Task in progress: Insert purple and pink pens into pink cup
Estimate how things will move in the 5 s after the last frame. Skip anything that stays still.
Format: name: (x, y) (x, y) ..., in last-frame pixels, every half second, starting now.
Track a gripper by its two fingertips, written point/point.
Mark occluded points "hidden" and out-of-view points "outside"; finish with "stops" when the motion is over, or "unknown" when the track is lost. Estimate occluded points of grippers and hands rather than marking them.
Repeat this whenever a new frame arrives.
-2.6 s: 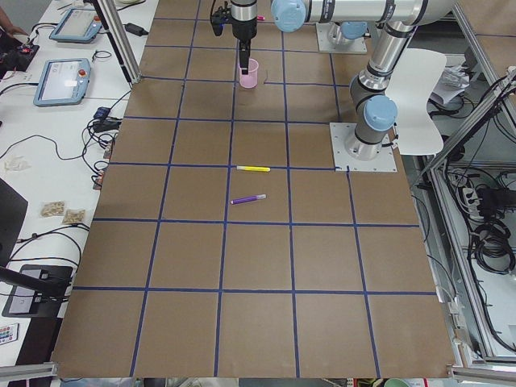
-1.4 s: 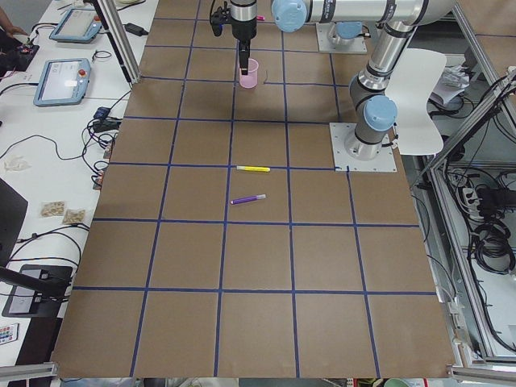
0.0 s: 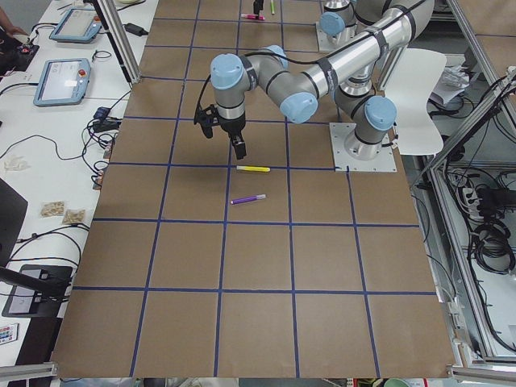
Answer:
purple pen: (248, 199) (248, 199) (248, 199) (248, 199) (248, 199) (248, 199) (249, 198) (251, 198) (245, 194) (232, 183) (225, 168)
pink pen: (253, 17) (253, 17) (253, 17) (250, 13) (247, 9) (244, 6) (242, 28) (239, 50) (248, 57) (255, 62) (255, 64)
robot's left gripper: (240, 159)/(233, 139) (243, 186)/(234, 166) (239, 201)/(232, 182) (236, 207)/(230, 189) (237, 207)/(232, 192) (237, 204)/(234, 197) (237, 204)/(235, 197) (239, 203)/(238, 199) (235, 201)/(234, 198) (219, 187)/(218, 183) (211, 171)/(211, 168)
robot's right gripper: (258, 21)/(262, 12) (259, 21)/(262, 14) (260, 21)/(262, 17) (262, 18)/(262, 17) (260, 5)/(261, 3) (253, 10)/(255, 10) (248, 33)/(251, 33) (243, 53)/(246, 53) (252, 58)/(256, 58) (260, 61)/(263, 61) (259, 65)/(263, 64)

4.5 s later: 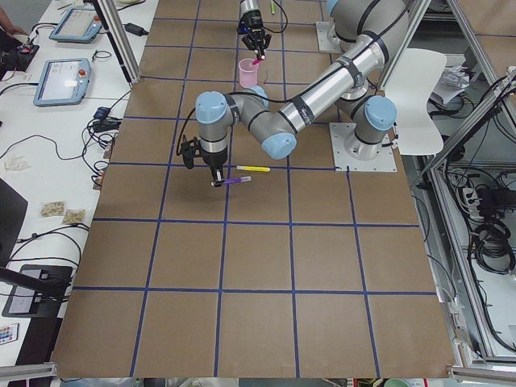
purple pen: (231, 181) (225, 167) (220, 138) (215, 108) (218, 88) (222, 69) (225, 54) (228, 52) (231, 53) (235, 57) (239, 61)
robot's left gripper: (218, 186)/(217, 182) (211, 170)/(210, 167) (206, 150)/(205, 147) (203, 111)/(202, 108) (208, 78)/(207, 75) (212, 65)/(210, 62) (215, 53)/(213, 50) (220, 50)/(218, 48) (224, 56)/(222, 53) (230, 60)/(228, 58) (233, 63)/(232, 60)
robot's right gripper: (260, 62)/(264, 61) (259, 65)/(263, 64) (252, 63)/(262, 63) (236, 48)/(252, 47) (232, 16)/(242, 10) outside outside outside stops

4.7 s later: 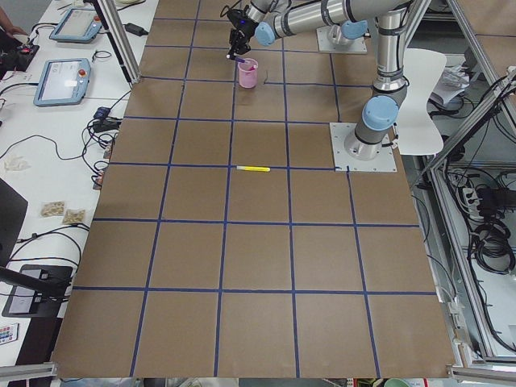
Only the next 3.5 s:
purple pen: (237, 59) (240, 62) (244, 65) stops
robot's left gripper: (231, 60)/(230, 58) (235, 63)/(233, 61) (236, 63)/(234, 59) (238, 59)/(231, 46) (227, 62)/(225, 50) (226, 67)/(224, 54) (230, 69)/(231, 52) (239, 73)/(243, 56)

